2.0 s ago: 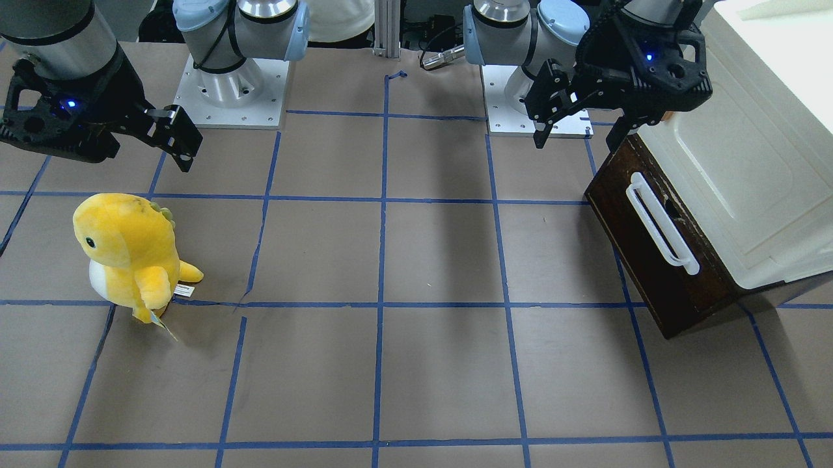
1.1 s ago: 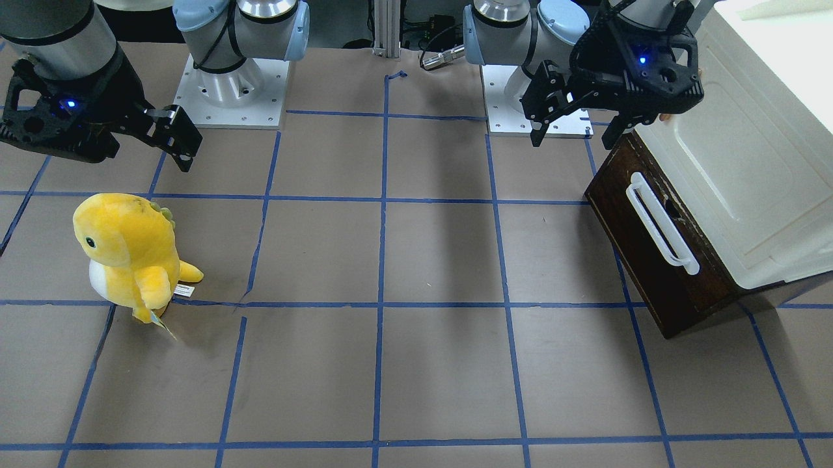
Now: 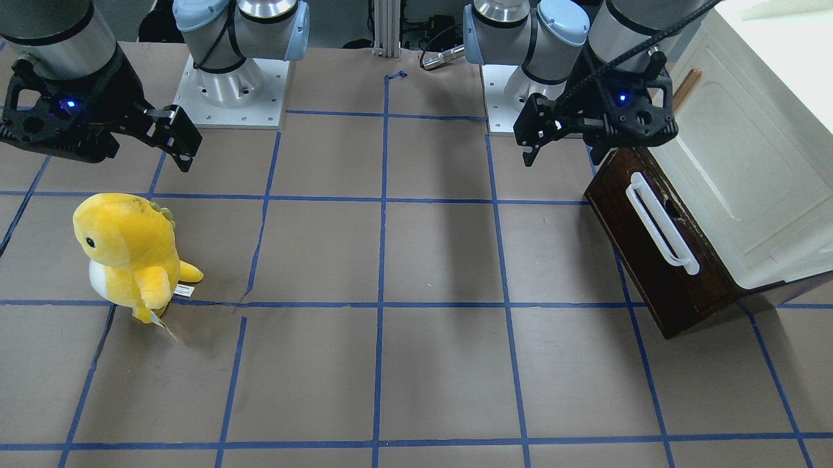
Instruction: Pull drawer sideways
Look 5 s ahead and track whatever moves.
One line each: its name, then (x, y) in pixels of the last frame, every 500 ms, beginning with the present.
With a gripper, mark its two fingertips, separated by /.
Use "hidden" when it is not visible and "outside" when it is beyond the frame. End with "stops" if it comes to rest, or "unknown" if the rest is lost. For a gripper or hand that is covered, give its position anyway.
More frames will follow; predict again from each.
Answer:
robot's left gripper: (589, 164)/(528, 166) (572, 198)/(516, 210) (579, 210)/(528, 224) (610, 213)/(562, 225) (644, 214)/(600, 225) (657, 221)/(615, 232) (663, 222)/(623, 233) (666, 221)/(626, 231) (665, 222)/(634, 230) (663, 224)/(641, 229) (668, 221)/(647, 227)

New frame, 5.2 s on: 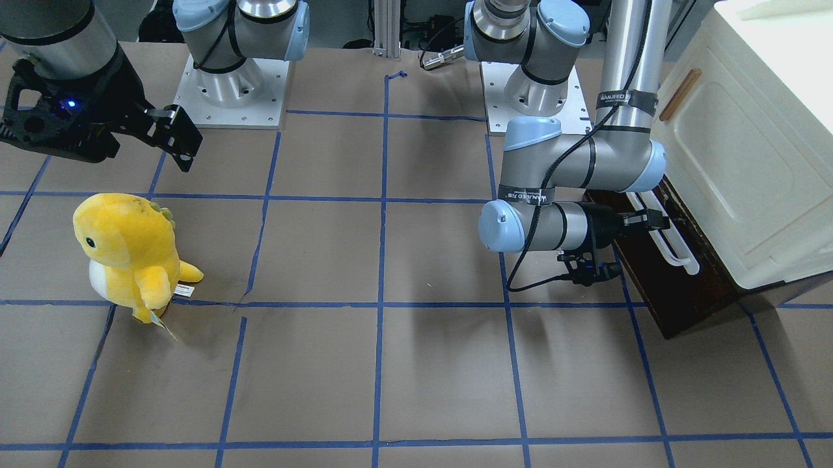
robot's left gripper: (668, 221)/(649, 226) (667, 221)/(652, 225) (665, 221)/(653, 225) (663, 222)/(651, 226) (662, 222)/(650, 226) (661, 223)/(649, 226) (658, 223)/(647, 226) (654, 224)/(643, 227) (650, 225)/(639, 228) (646, 226)/(635, 229) (641, 226)/(631, 229)

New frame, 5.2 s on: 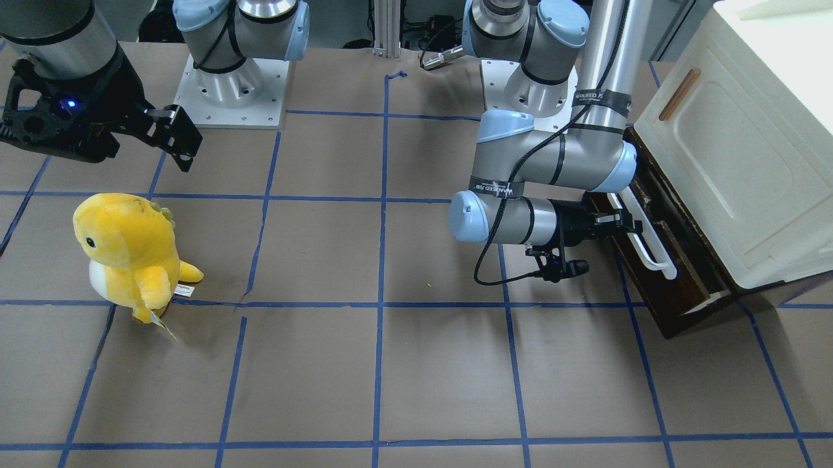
dark brown drawer with white handle: (678, 231) (675, 231) (670, 231) (667, 231) (665, 231) stops
robot's left gripper: (641, 226)/(630, 229) (638, 227)/(628, 230) (632, 229)/(622, 231) (628, 229)/(618, 231) (625, 229)/(615, 231) (623, 229)/(613, 232) stops

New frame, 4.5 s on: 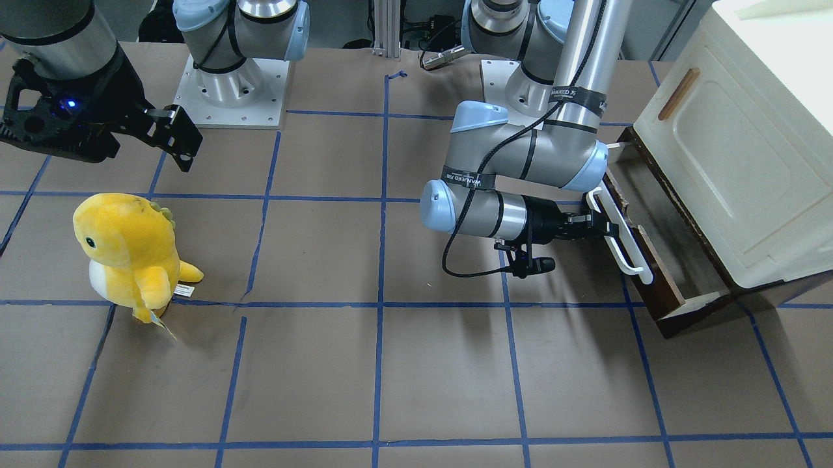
robot's left gripper: (618, 230)/(609, 233) (618, 231)/(608, 233) (617, 231)/(608, 233) (615, 231)/(606, 233) (614, 231)/(604, 233) (614, 232)/(604, 234) (611, 234)/(602, 236) (608, 236)/(599, 238) (606, 237)/(597, 239) (608, 236)/(594, 239) (607, 230)/(568, 240)

